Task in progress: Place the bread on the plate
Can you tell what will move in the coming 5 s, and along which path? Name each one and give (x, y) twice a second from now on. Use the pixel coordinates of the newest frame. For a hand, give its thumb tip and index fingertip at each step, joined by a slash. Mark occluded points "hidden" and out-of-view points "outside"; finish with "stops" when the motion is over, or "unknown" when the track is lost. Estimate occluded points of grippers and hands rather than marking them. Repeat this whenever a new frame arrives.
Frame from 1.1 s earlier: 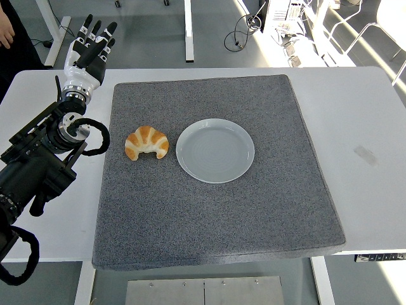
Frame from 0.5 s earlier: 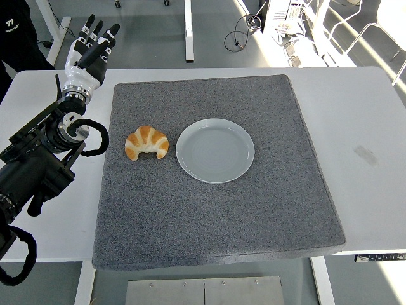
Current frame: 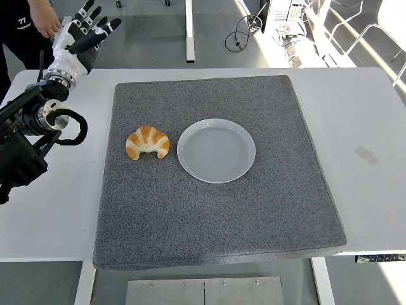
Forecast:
croissant: (147, 142) (147, 142) (147, 142) (147, 142) (147, 142) (147, 142) (147, 142) (147, 142) (147, 141) (148, 125) (157, 96)
black and white robot hand: (119, 20)/(93, 1) (135, 36)/(113, 3) (153, 73)/(137, 26) (160, 117)/(163, 64) (149, 138)/(158, 87) (143, 153)/(156, 105) (138, 155)/(152, 108) (143, 156)/(157, 117) (144, 151)/(156, 127) (146, 133)/(156, 111) (154, 104)/(163, 81)
bystander's hand: (61, 27)/(57, 32) (26, 28)/(26, 37) (50, 32)/(46, 40) outside outside outside outside outside outside outside outside

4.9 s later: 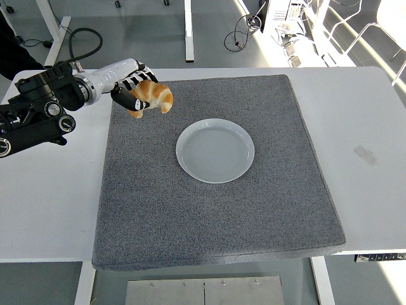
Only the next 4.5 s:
croissant: (151, 97) (178, 98) (208, 120) (209, 135) (209, 143) stops
black and white robot hand: (149, 105)/(157, 82) (176, 107)/(186, 83) (205, 128)/(218, 107) (206, 142)/(219, 122) (207, 150)/(220, 131) (211, 149)/(225, 113) (204, 119)/(209, 71) (164, 75)/(148, 36) (143, 53)/(117, 24) (120, 47)/(93, 32)

